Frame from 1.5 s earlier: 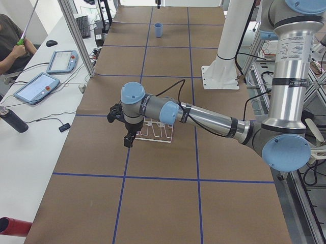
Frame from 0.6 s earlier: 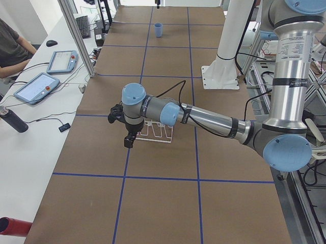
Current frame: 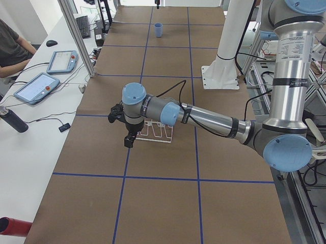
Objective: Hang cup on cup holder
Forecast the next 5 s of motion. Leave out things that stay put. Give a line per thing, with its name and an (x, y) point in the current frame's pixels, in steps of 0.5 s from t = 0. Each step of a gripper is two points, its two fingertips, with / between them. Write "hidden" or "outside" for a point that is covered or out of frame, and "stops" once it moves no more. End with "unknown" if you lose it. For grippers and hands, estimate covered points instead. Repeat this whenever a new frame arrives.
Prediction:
robot's right gripper: (157, 8)/(155, 4) (157, 9)/(155, 4) (157, 10)/(155, 5) (157, 11)/(154, 7) (158, 14)/(155, 10) (156, 19)/(153, 14) (154, 26)/(152, 21) (154, 27)/(152, 23) (155, 27)/(153, 23) (155, 25)/(154, 24) (155, 22)/(155, 22)

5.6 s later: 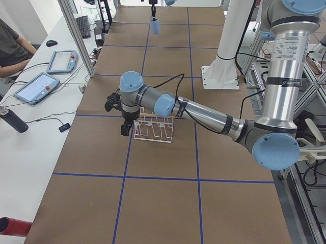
light blue cup: (155, 27) (156, 25) (159, 25) (164, 25) (163, 24) (160, 26) (156, 30) (155, 31) (155, 27) (156, 23) (157, 24)
robot's left gripper: (127, 136)/(135, 122) (128, 118)/(133, 104) (130, 99)/(132, 85) (132, 88)/(134, 74) (135, 82)/(136, 68) (137, 76)/(137, 63) (140, 69)/(140, 56) (145, 56)/(142, 41) (153, 43)/(148, 29) (156, 39)/(151, 26) (159, 37)/(153, 24)
robot's right gripper: (153, 21)/(153, 21) (153, 20)/(153, 21) (157, 21)/(157, 21) (161, 21)/(160, 22) (162, 21)/(161, 21) (156, 22)/(156, 22) (155, 31)/(155, 32) (157, 30)/(157, 30) (158, 27)/(158, 28) stops

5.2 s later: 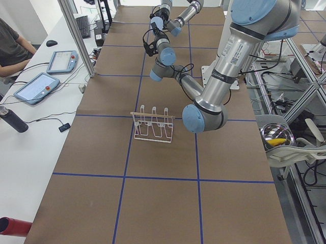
light blue cup: (157, 24) (157, 24) (158, 24) (158, 24) (155, 24) (144, 42) (132, 65) (119, 88) (129, 94) (137, 98) (140, 100)
robot's left gripper: (159, 37)/(154, 24) (161, 37)/(155, 25) (161, 35)/(156, 25) (161, 35)/(157, 26) (158, 35)/(154, 25) (146, 50)/(145, 40) (128, 71)/(129, 60) (118, 92)/(121, 81) (123, 98)/(127, 88) (138, 98)/(141, 90) (139, 100)/(143, 91)
robot's right gripper: (158, 27)/(159, 28) (159, 28)/(160, 29) (160, 28)/(160, 29) (157, 23)/(160, 28) (153, 13)/(158, 26) (152, 15)/(153, 25) (149, 18)/(147, 22) (146, 16)/(143, 16) (144, 12)/(142, 10) (145, 10)/(143, 7) (146, 8)/(143, 5)

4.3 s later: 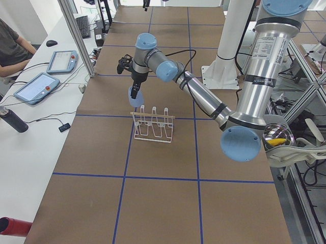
light blue cup: (136, 97) (139, 100) (142, 102) (142, 106) (142, 110) (143, 111) stops
robot's left gripper: (134, 98)/(138, 89) (140, 99)/(143, 91) (139, 102)/(143, 94) (139, 105)/(143, 98) (139, 109)/(143, 101) (138, 108)/(144, 98) (131, 115)/(139, 105) (124, 136)/(133, 123) (126, 141)/(131, 126) (126, 139)/(131, 124) (126, 136)/(132, 122)
robot's right gripper: (145, 11)/(143, 8) (146, 8)/(143, 5) (146, 8)/(144, 5) (146, 8)/(144, 5) (147, 8)/(144, 4) (147, 7)/(145, 4) (147, 4)/(146, 1) (151, 2)/outside (153, 5)/(152, 1) (154, 7)/(153, 3) (153, 9)/(151, 5)

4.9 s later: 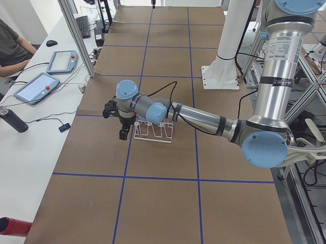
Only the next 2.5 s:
robot's left gripper: (125, 138)/(131, 124) (130, 129)/(136, 115) (128, 124)/(135, 110) (128, 122)/(135, 108) stops

